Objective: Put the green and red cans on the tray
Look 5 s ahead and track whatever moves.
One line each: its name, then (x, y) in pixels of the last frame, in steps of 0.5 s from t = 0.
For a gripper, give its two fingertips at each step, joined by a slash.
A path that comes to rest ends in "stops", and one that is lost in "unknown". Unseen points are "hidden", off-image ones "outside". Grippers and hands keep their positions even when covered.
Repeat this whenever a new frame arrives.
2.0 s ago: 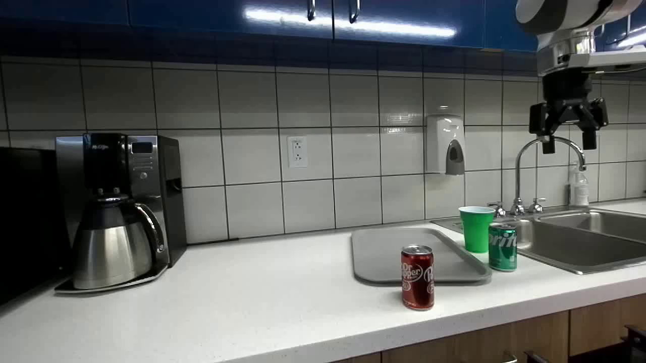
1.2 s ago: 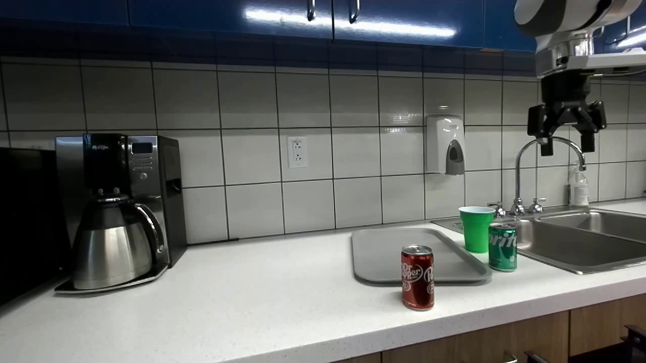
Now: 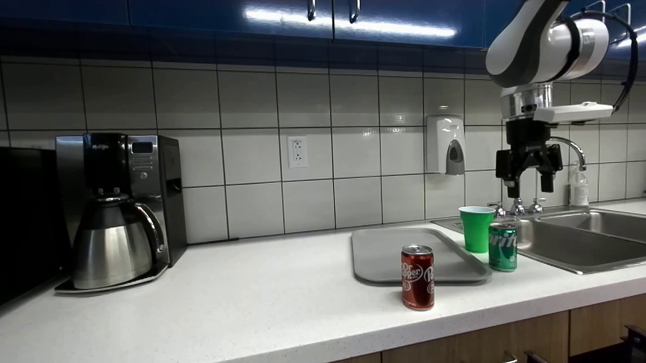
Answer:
green Sprite can: (503, 247) (503, 247) (503, 247) (503, 247) (503, 247) (503, 247) (503, 247) (503, 247) (503, 247) (499, 242) (493, 234)
gripper: (545, 191)/(517, 197) (536, 207)/(509, 214) (529, 221)/(503, 229) (522, 228)/(497, 236) (512, 235)/(488, 243) (509, 237)/(486, 246) (509, 237)/(485, 245) (510, 236)/(486, 245) (510, 238)/(490, 245) (510, 240)/(494, 246) (507, 229)/(491, 235)

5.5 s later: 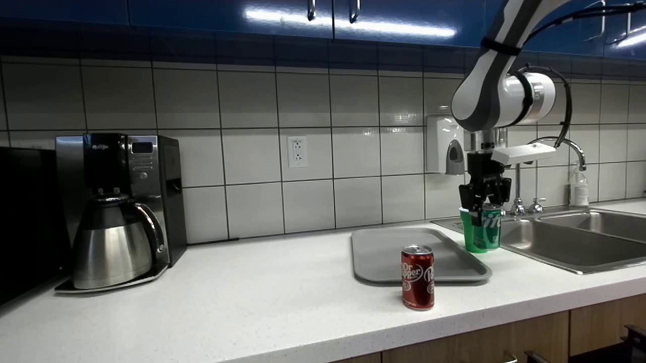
green Sprite can: (487, 226) (477, 232) (467, 239) (458, 245) stops
gripper: (494, 220)/(479, 225) (477, 222)/(462, 227) (469, 228)/(454, 233) (465, 239)/(451, 244) (462, 233)/(442, 240) (458, 224)/(437, 231) (446, 212)/(426, 219) (430, 208)/(411, 215) (412, 207)/(392, 214) (398, 203)/(375, 210) (386, 206)/(361, 213)

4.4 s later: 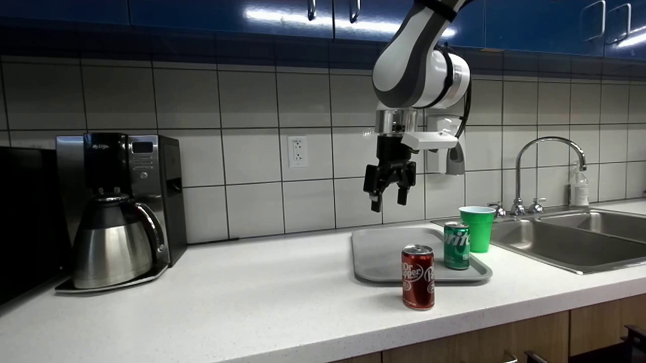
gripper: (400, 204)/(378, 211) (389, 204)/(365, 211) (384, 212)/(357, 220) (396, 224)/(369, 233) (414, 235)/(387, 246) (426, 238)/(400, 249) (429, 244)/(404, 255) (433, 251)/(407, 263) (429, 252)/(403, 264) (429, 260)/(404, 272) (425, 270)/(408, 279)

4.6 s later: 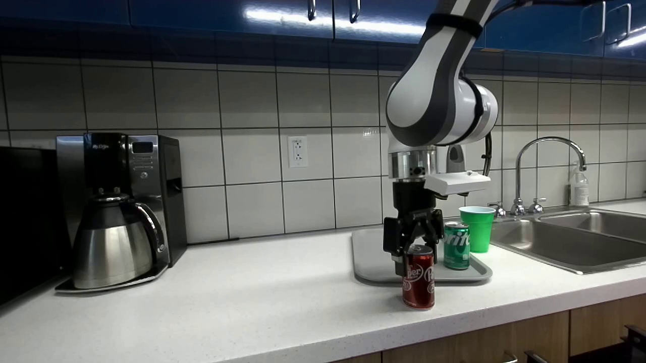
red Dr Pepper can: (418, 277) (414, 274) (410, 270) (400, 257) (390, 243) (388, 242) (388, 247) stops
gripper: (429, 262)/(404, 274) (424, 271)/(408, 279) (420, 267)/(404, 275) (407, 250)/(390, 257) (396, 236)/(379, 242) (398, 235)/(380, 241) (397, 243)/(380, 248) (398, 249)/(381, 254) (398, 247)/(379, 253) (399, 240)/(374, 248) (396, 229)/(370, 236)

